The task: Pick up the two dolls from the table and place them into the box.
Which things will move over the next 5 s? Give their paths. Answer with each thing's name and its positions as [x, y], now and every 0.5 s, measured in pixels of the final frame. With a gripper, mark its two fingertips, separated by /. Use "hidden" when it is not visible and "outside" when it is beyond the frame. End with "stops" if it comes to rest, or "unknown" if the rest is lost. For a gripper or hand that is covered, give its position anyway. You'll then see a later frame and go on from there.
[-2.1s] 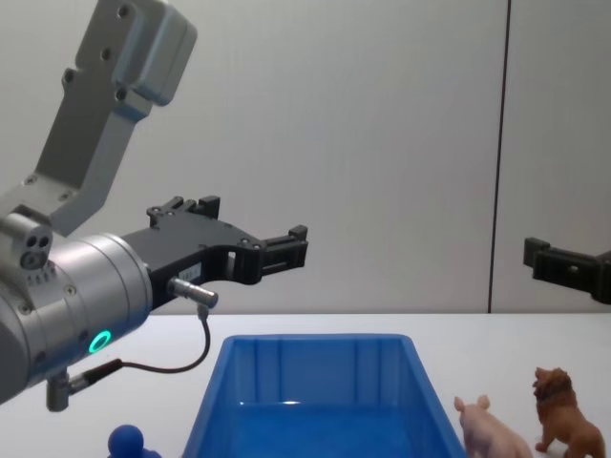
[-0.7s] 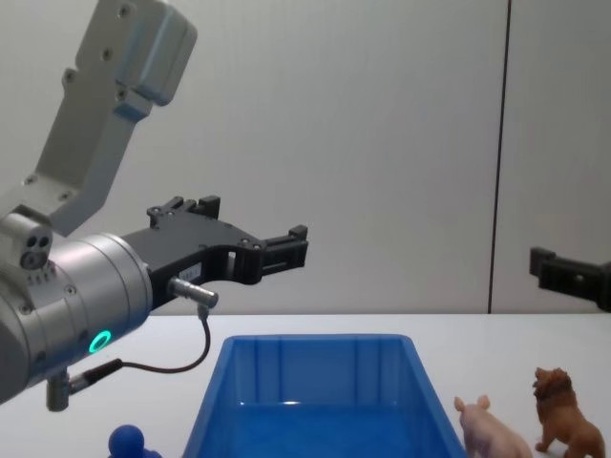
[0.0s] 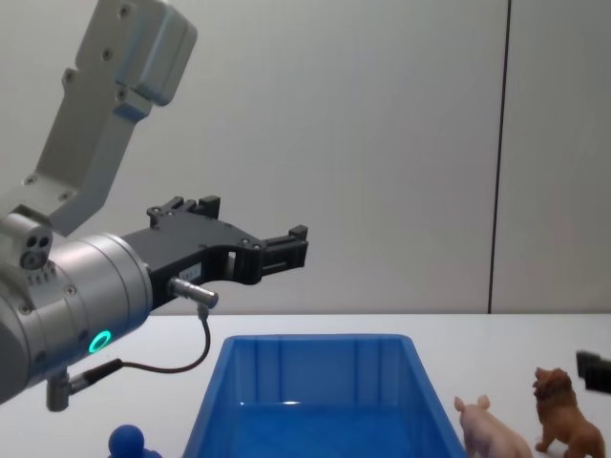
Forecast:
brown toy lion: [567, 418] [567, 418] [568, 418] [568, 409] [550, 370] [514, 319] [438, 295] [311, 427] stops
robot's right gripper: [581, 372]/outside [565, 436]/outside [555, 456]/outside [557, 443]/[584, 436] [544, 397]/[570, 390] [502, 347]/[527, 340] [426, 323]/[451, 314] [365, 349]/[422, 325] [399, 369]/[472, 341] [471, 383]/[549, 357] [517, 424]/[599, 399]

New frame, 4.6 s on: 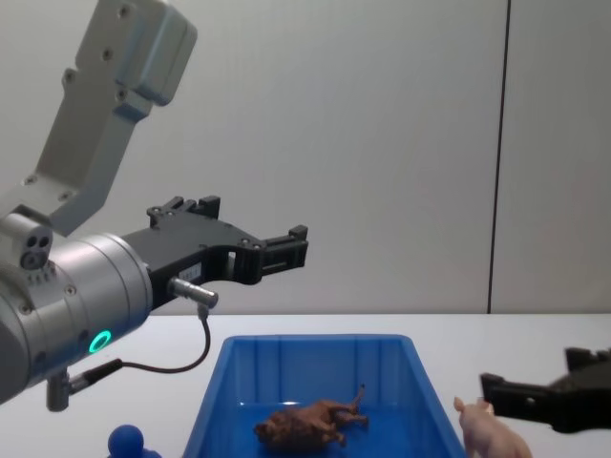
pink toy pig: [492, 438] [492, 438] [492, 438] [492, 438] [485, 409] [478, 380] [424, 389] [339, 423] hidden hidden hidden
robot's right gripper: [488, 392]/[568, 366] [517, 432]/[599, 407] [483, 456]/[561, 430] outside/[531, 445] outside/[513, 453] [477, 421]/[506, 412] [422, 354]/[451, 345] [354, 345]/[405, 332] [378, 335]/[452, 319] [466, 309]/[546, 298] [505, 295]/[591, 285]

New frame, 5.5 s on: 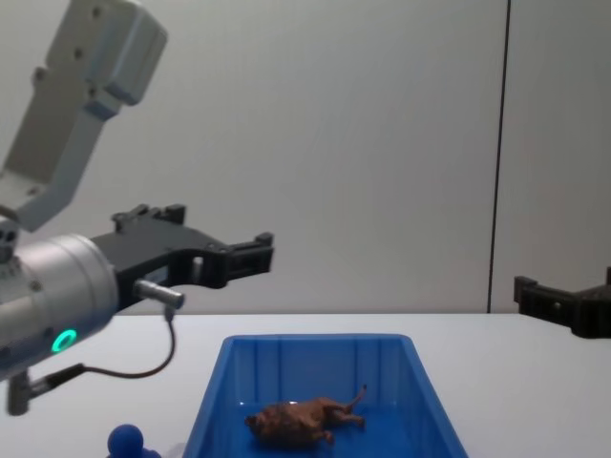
blue toy duck: [132, 455] [132, 455] [132, 455] [130, 455] [128, 456] [126, 456] [129, 434] [143, 361] [175, 351] [215, 396] [256, 442]
robot's left gripper: [175, 219]/[257, 247] [101, 261]/[184, 289] [78, 321]/[156, 350] [73, 376]/[149, 404] [84, 408]/[145, 430] [105, 428]/[132, 438] [121, 413]/[139, 419] [129, 333]/[141, 337] [179, 258]/[186, 261] [250, 232]/[273, 240] [271, 223]/[329, 243]

